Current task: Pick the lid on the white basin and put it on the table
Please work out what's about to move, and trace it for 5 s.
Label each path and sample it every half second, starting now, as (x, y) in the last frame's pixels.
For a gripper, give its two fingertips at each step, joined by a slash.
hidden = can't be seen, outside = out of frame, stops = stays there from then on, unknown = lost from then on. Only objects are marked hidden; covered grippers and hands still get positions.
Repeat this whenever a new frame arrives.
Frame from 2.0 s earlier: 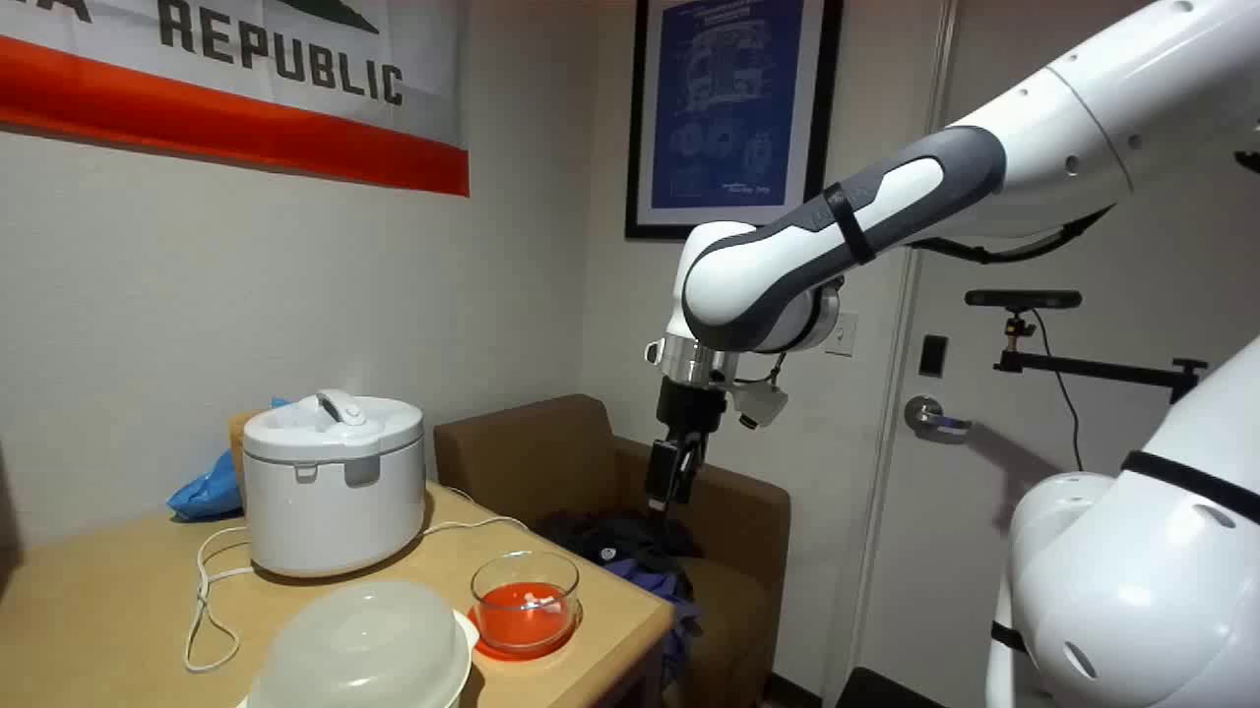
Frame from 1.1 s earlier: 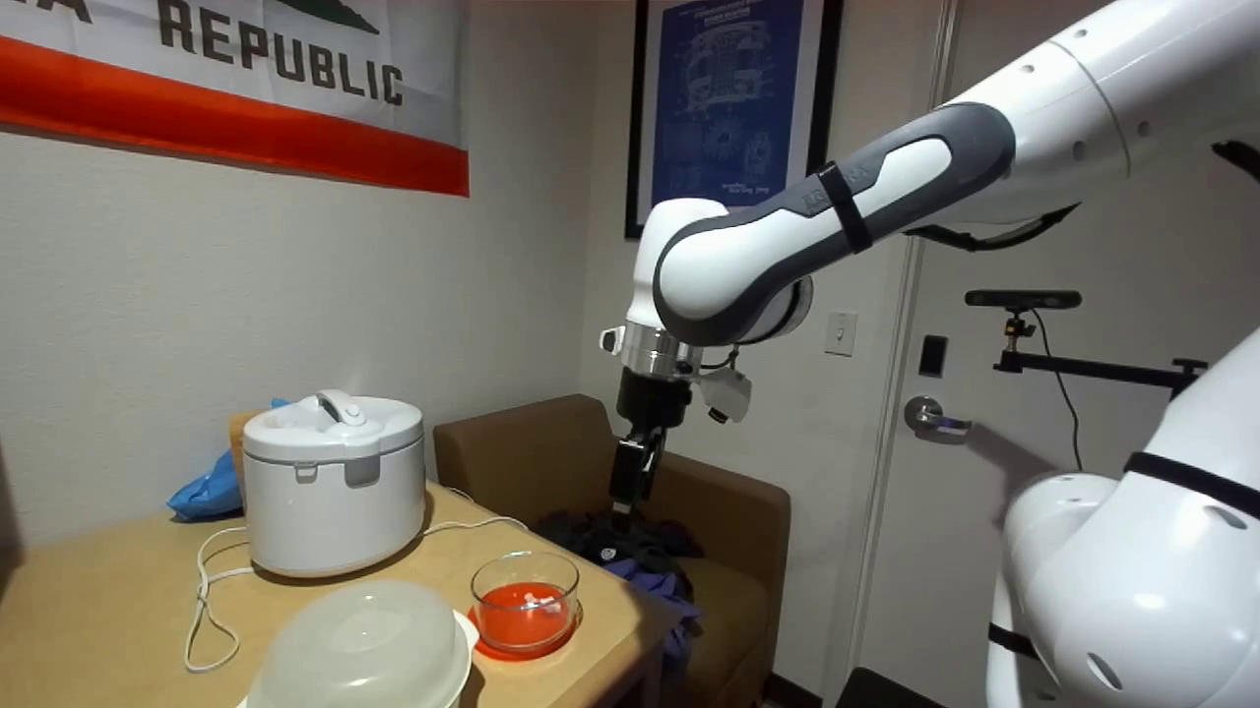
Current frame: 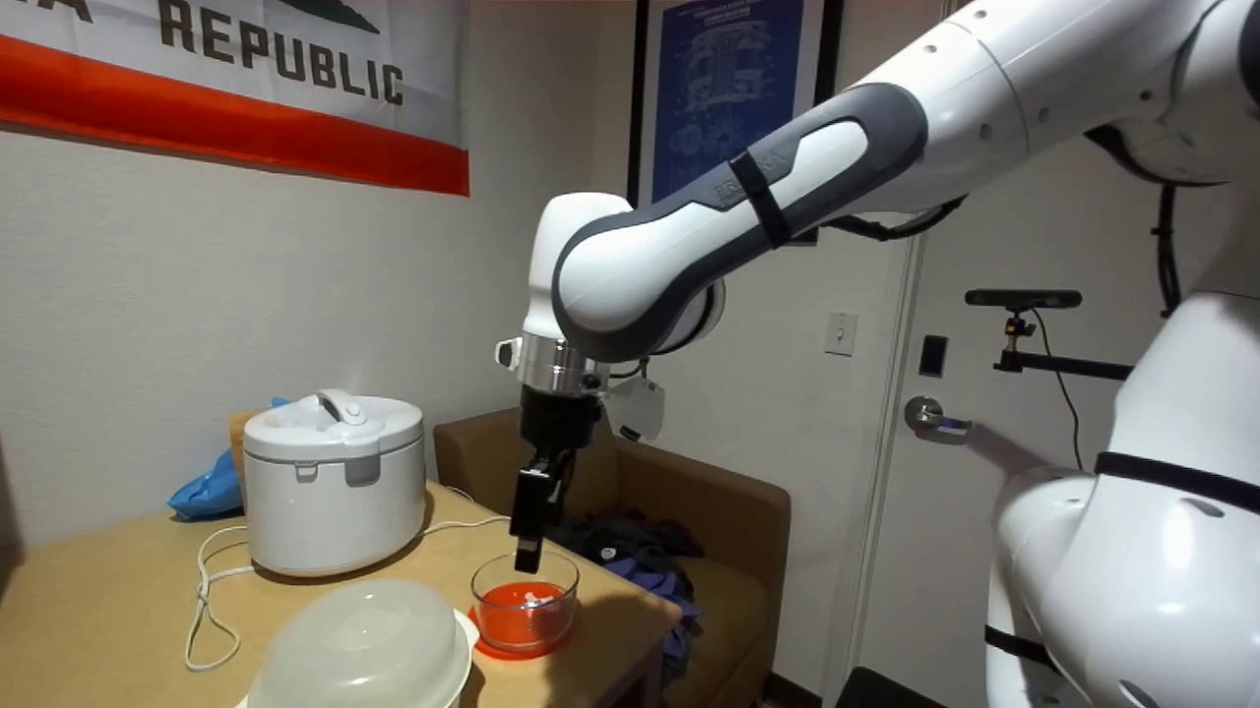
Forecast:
gripper: (548, 524)/(527, 567) (455, 539)/(421, 587) (451, 546)/(415, 593) (425, 581)/(372, 634) (393, 581)/(333, 637) (381, 555)/(320, 603) (361, 563)/(315, 596) (371, 572)/(320, 608) (402, 606)/(350, 645) stops

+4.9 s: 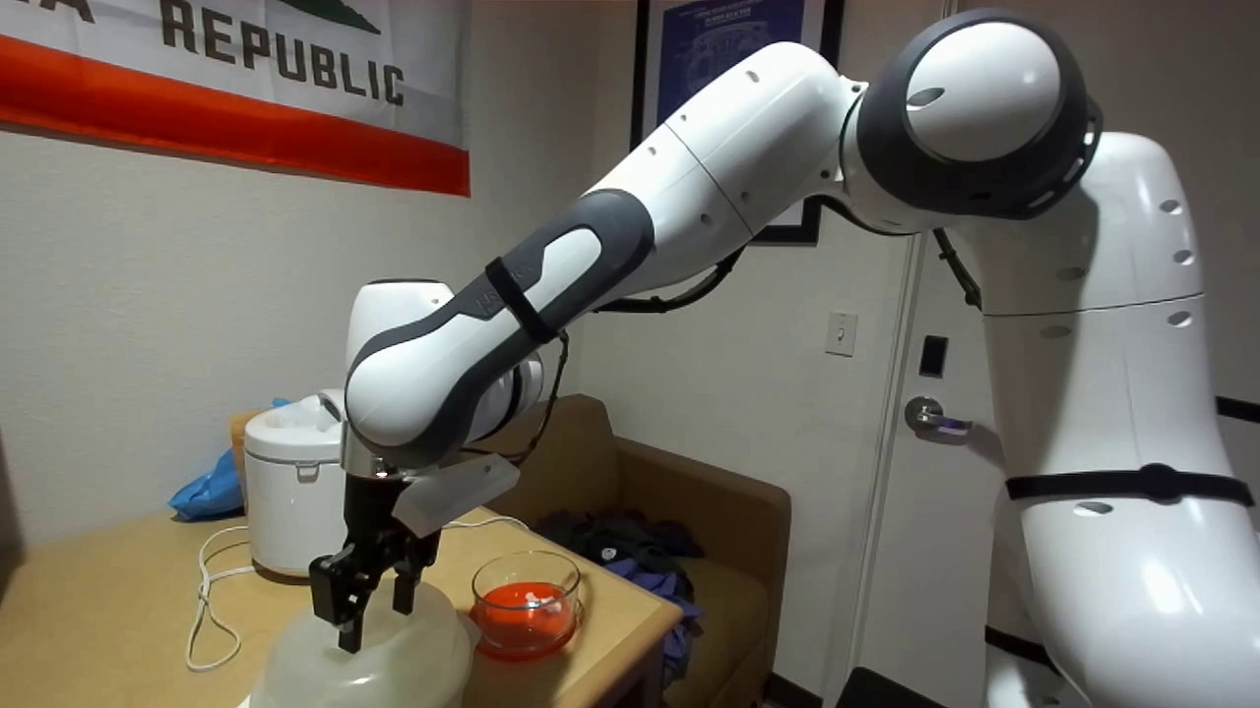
translucent plastic lid: (360, 659) (360, 659) (360, 659) (359, 660) (357, 660) (356, 661) (356, 661) (351, 655) (323, 646) (280, 638) (212, 644)
gripper: (400, 609)/(352, 643) (395, 606)/(346, 641) (392, 610)/(346, 643) (395, 611)/(345, 647) (388, 610)/(344, 641) (389, 611)/(346, 642) (385, 620)/(353, 643) (381, 617)/(349, 639) (365, 586)/(333, 609) (323, 587)/(288, 614) (247, 588)/(211, 625)

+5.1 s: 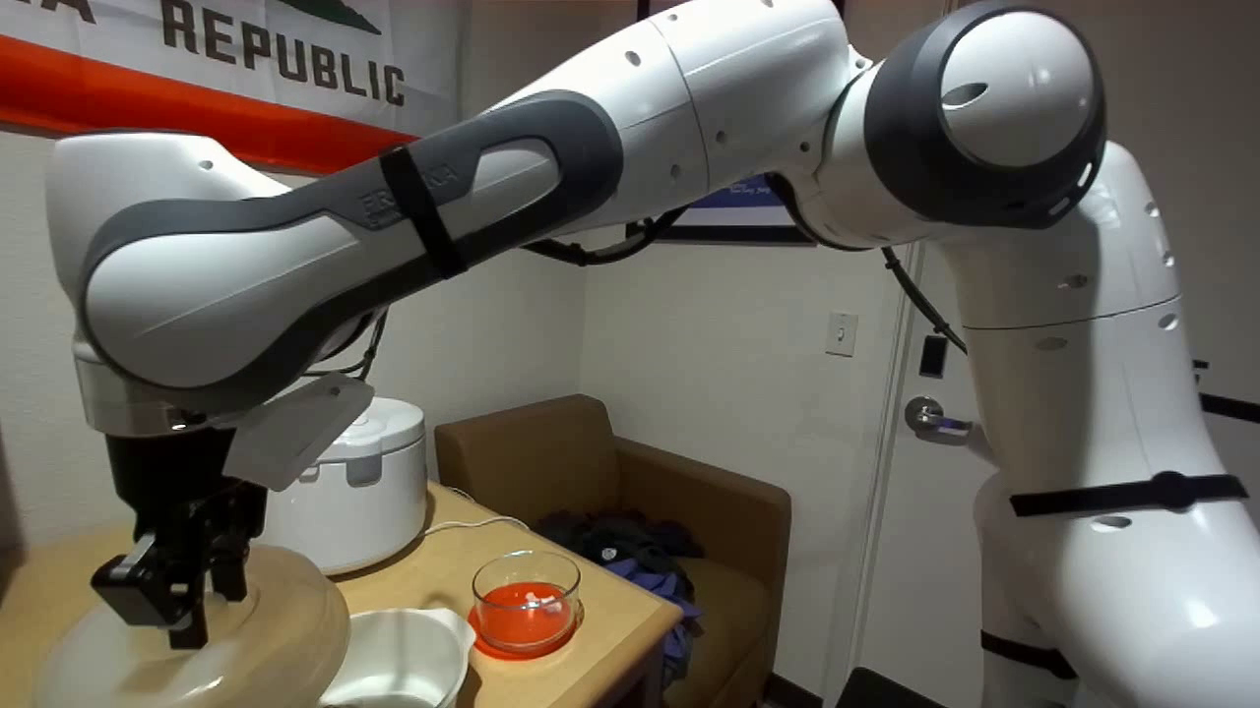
translucent plastic lid: (191, 647) (137, 666) (103, 682) (77, 702) (79, 706) hidden hidden hidden hidden hidden hidden
gripper: (226, 599)/(191, 639) (166, 624)/(132, 668) (147, 637)/(110, 683) (80, 676)/outside outside outside outside outside outside outside outside

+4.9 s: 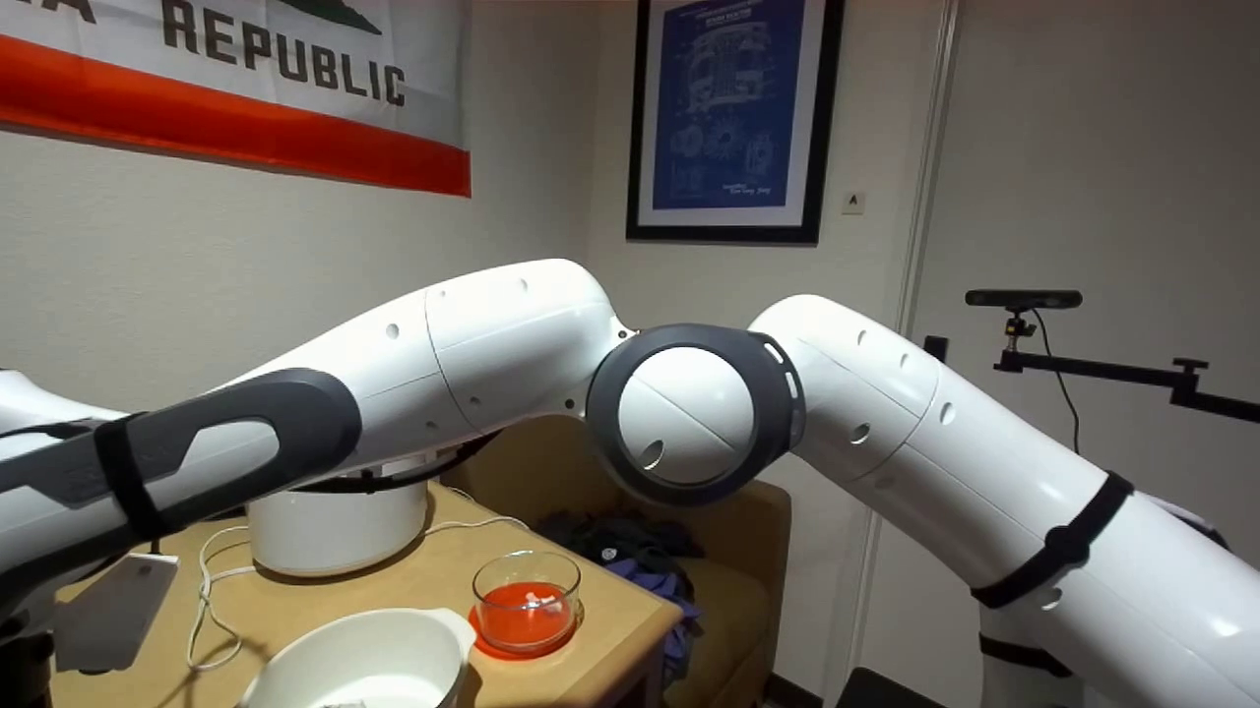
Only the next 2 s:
gripper: outside outside (72, 607)/outside (226, 542)/(157, 627) (351, 517)/(296, 601)

